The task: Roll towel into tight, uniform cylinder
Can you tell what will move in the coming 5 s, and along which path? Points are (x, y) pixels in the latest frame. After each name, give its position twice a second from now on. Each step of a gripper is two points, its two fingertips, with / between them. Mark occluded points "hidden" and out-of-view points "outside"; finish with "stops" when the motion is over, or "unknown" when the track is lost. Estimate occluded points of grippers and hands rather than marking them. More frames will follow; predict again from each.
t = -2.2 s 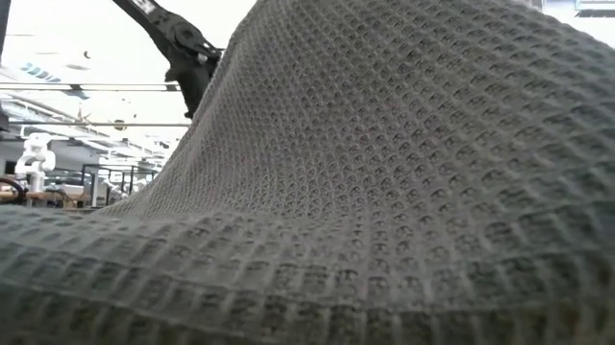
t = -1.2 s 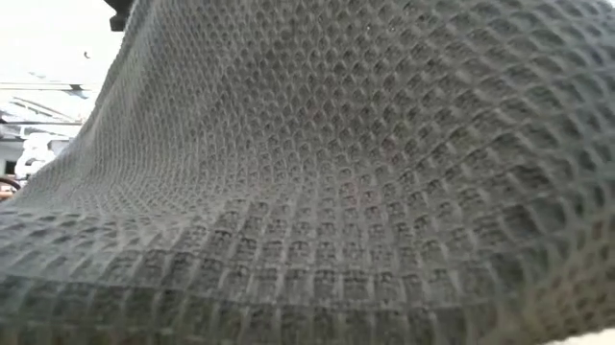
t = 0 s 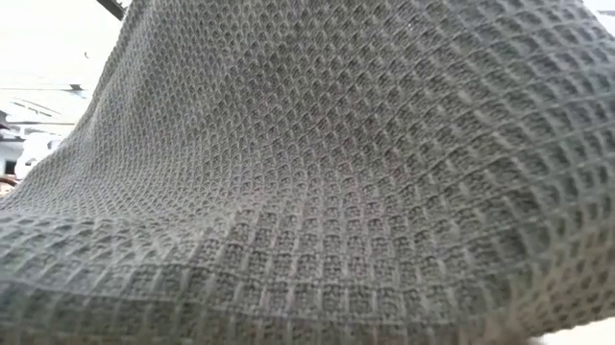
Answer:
gray waffle-weave towel: (334, 172) (333, 172) (327, 171) (325, 171) (316, 168) (302, 163) (288, 158) (254, 153) stops
robot's left gripper: (172, 193)/(173, 194) (170, 175)/(183, 176) (233, 162)/(237, 157) (238, 207)/(237, 205) (239, 218)/(238, 218) (240, 195)/(240, 195) (236, 208)/(236, 208) (213, 182)/(212, 182) (135, 157)/(149, 148) (112, 174)/(135, 162) (117, 201)/(144, 190)

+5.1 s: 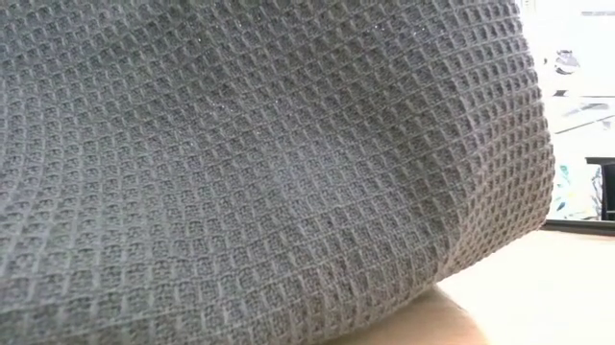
gray waffle-weave towel: (250, 153) (250, 153) (227, 147) (188, 136) (149, 125) (144, 123) (139, 121) (139, 120) (144, 120) (159, 119) (171, 121)
robot's left gripper: (110, 212)/(139, 202) (112, 229)/(135, 221) (136, 227)/(138, 227) (175, 204)/(176, 204) (149, 148)/(149, 148) (114, 132)/(114, 132) (90, 144)/(92, 143) (66, 120)/(93, 108) (98, 177)/(113, 178) (81, 192)/(89, 196) (82, 202)/(89, 205)

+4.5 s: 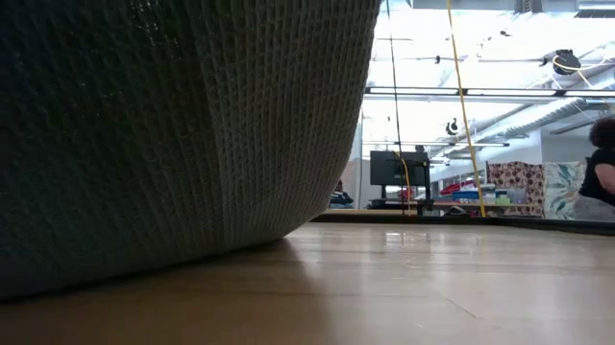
gray waffle-weave towel: (159, 119) (171, 121) (181, 123) (183, 123) (188, 123) (198, 124) (208, 124) stops
robot's left gripper: (81, 192)/(89, 196) (82, 202)/(89, 205) (85, 206)/(90, 206) (83, 205)/(93, 207) (90, 214)/(101, 217) (108, 212)/(110, 212) (139, 195)/(143, 196) (116, 201)/(124, 204) (116, 213)/(122, 215) (125, 192)/(125, 193) (116, 212)/(125, 213)

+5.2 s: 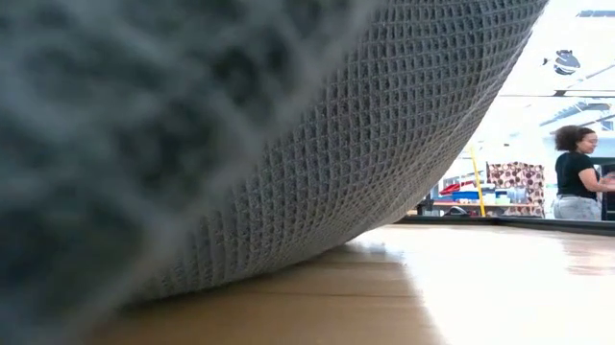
gray waffle-weave towel: (207, 125) (192, 125) (188, 123) (193, 125) (198, 128) (193, 129) (180, 129) (178, 136) (176, 139) (171, 127) (173, 127)
robot's left gripper: (116, 216)/(126, 218) (131, 206)/(131, 206) (149, 193)/(149, 193) (137, 198)/(140, 199) (163, 177)/(172, 176) (150, 217)/(159, 218) (167, 210)/(175, 211) (177, 171)/(184, 166) (156, 75)/(158, 53) (101, 40)/outside outside

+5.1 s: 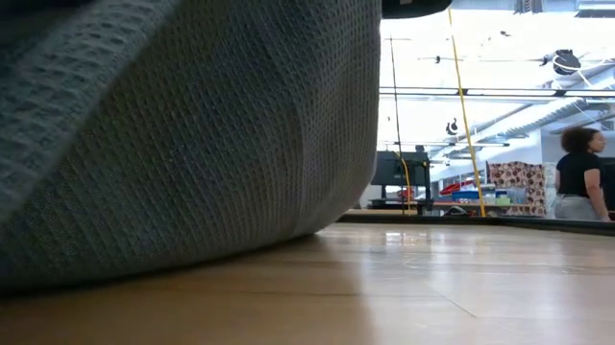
gray waffle-weave towel: (173, 127) (161, 132) (168, 158) (158, 148) (160, 147) (169, 151) (179, 156) (190, 160) (216, 166) (214, 172) (207, 170)
robot's left gripper: outside outside (202, 137)/(245, 63) (66, 34)/outside (55, 83)/(39, 41) (139, 53)/(144, 9) (162, 23)/outside (228, 54)/(284, 31) (235, 44)/(267, 27) outside outside
robot's right gripper: outside outside outside outside outside outside (257, 27)/(257, 27) (257, 37)/(257, 37) (284, 26)/(284, 26) outside outside

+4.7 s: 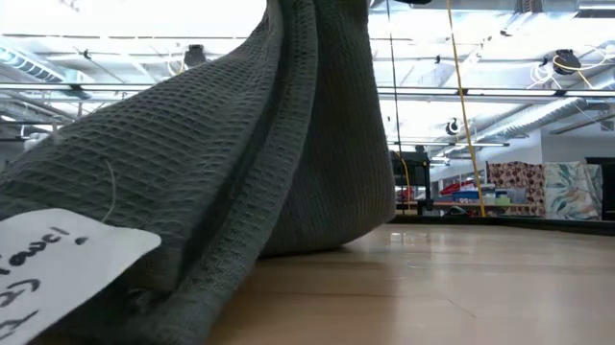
gray waffle-weave towel: (207, 174) (207, 167) (207, 159) (203, 149) (172, 132) (145, 120) (161, 124) (170, 129) (164, 128) (161, 125) (155, 120)
robot's left gripper: outside (115, 81)/outside (137, 222)/outside (76, 328)/(62, 338) outside outside outside outside outside outside outside

